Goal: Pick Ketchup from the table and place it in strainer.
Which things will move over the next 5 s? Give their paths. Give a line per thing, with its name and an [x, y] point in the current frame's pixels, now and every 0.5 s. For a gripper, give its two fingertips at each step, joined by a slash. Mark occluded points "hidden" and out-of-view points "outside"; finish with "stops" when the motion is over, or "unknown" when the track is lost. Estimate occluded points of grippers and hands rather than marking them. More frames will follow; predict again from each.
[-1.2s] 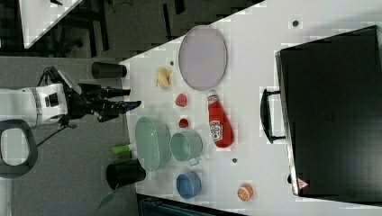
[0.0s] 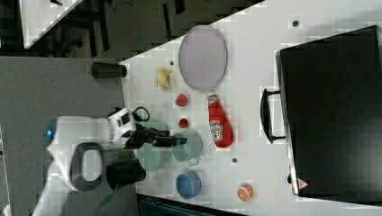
red ketchup bottle: [219, 122] [219, 122] [219, 121] [212, 121] [195, 120] [178, 119] [162, 122] [148, 130] [137, 138] [147, 140] [153, 143]
black robot gripper: [187, 141]/[177, 141] [201, 138]/[193, 137] [216, 135]/[209, 133] [218, 133]/[212, 130] [203, 132]/[198, 129] [189, 132]/[183, 129] [174, 135]/[168, 132] [157, 143]/[152, 141] [144, 150]/[140, 150] [152, 154]/[148, 153] [149, 148]/[144, 150]

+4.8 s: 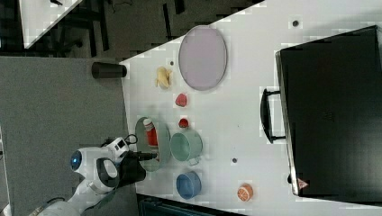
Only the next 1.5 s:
black robot gripper: [157, 156]/[153, 155] [136, 137]/[130, 141] [145, 128]/[134, 121] [166, 124]/[149, 98]

